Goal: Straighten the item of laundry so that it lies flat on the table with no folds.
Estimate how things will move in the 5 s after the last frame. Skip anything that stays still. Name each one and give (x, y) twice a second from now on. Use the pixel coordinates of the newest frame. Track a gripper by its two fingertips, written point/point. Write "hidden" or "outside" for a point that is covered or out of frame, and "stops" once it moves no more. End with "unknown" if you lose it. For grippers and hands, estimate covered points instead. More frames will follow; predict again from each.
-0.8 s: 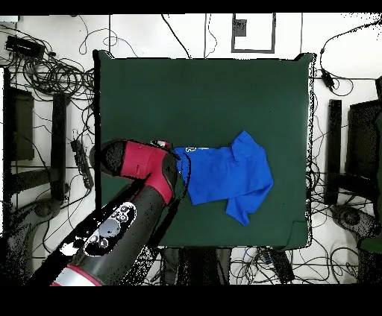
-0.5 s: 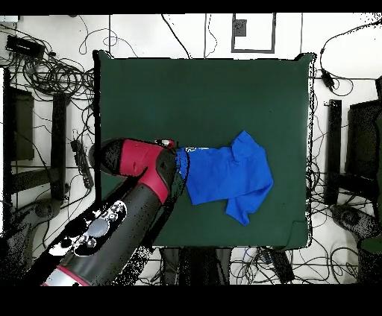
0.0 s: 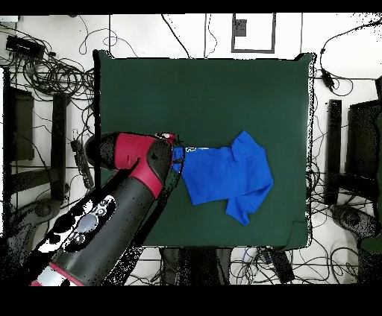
gripper: (187, 145)/(187, 157) (186, 146)/(187, 158) (184, 150)/(184, 161) (180, 154)/(180, 165) (180, 153)/(181, 164) (187, 148)/(187, 159) (194, 149)/(195, 160) (192, 148)/(193, 159) (186, 146)/(187, 158) (184, 150)/(184, 161) (177, 156)/(176, 167)

